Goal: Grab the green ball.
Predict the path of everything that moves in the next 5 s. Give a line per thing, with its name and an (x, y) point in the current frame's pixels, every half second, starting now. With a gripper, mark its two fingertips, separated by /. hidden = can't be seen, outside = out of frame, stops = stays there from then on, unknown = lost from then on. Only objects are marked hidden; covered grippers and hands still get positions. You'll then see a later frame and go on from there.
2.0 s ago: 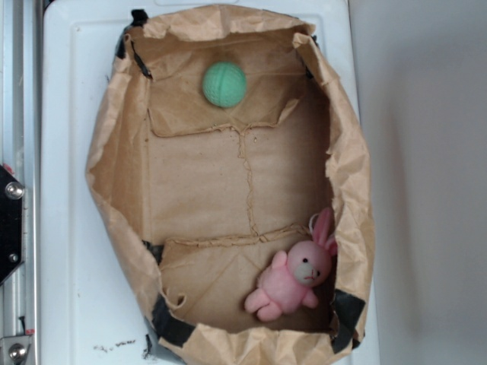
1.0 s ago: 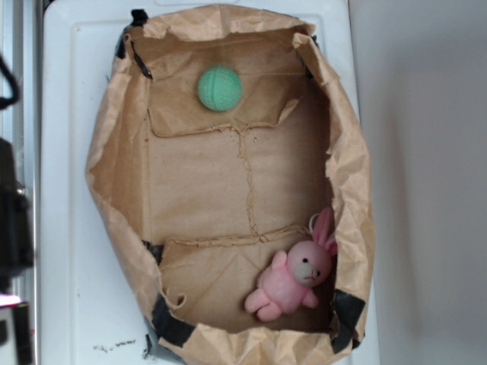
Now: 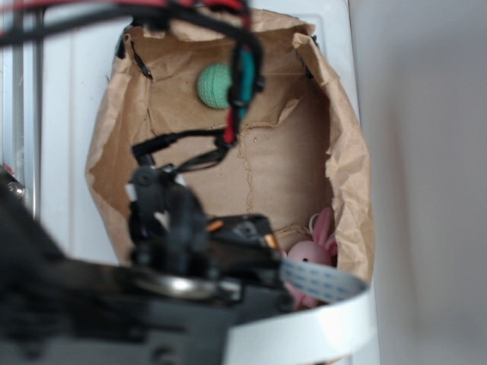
black robot gripper: (205, 255)/(236, 319) (240, 259)/(279, 314) (247, 238)/(289, 285) (264, 233)/(303, 279) (269, 232)/(306, 278) (270, 232)/(305, 278) (270, 232)/(304, 279) (249, 215)/(282, 263) (234, 171)/(270, 218) (240, 136)/(278, 181) (234, 134)/(271, 178)

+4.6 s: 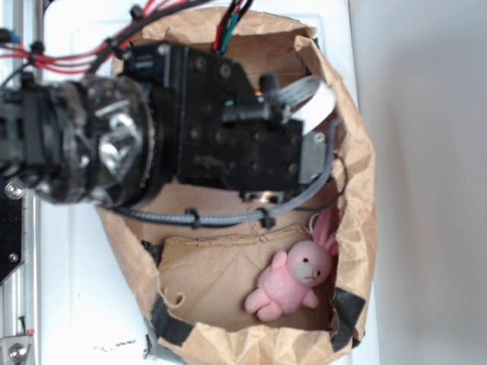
black robot gripper: (243, 131)/(282, 175) (232, 135)/(268, 179) (241, 129)/(275, 172) (268, 121)/(300, 162) (287, 121)/(316, 160) (281, 130)/(307, 167) (283, 137)/(302, 163) (277, 134)/(294, 156) (234, 100)/(262, 132) (199, 72)/(237, 112) (200, 69)/(236, 110)

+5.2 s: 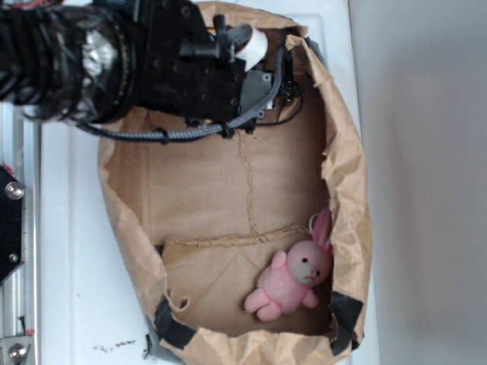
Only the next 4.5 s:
black robot gripper: (200, 68)/(235, 109) (202, 68)/(234, 107) (203, 69)/(234, 105) (205, 69)/(233, 103) (190, 84)/(218, 118) (171, 103)/(199, 138) (168, 129)/(193, 166) (188, 154)/(204, 198) (209, 175)/(213, 224) (205, 184)/(208, 240)

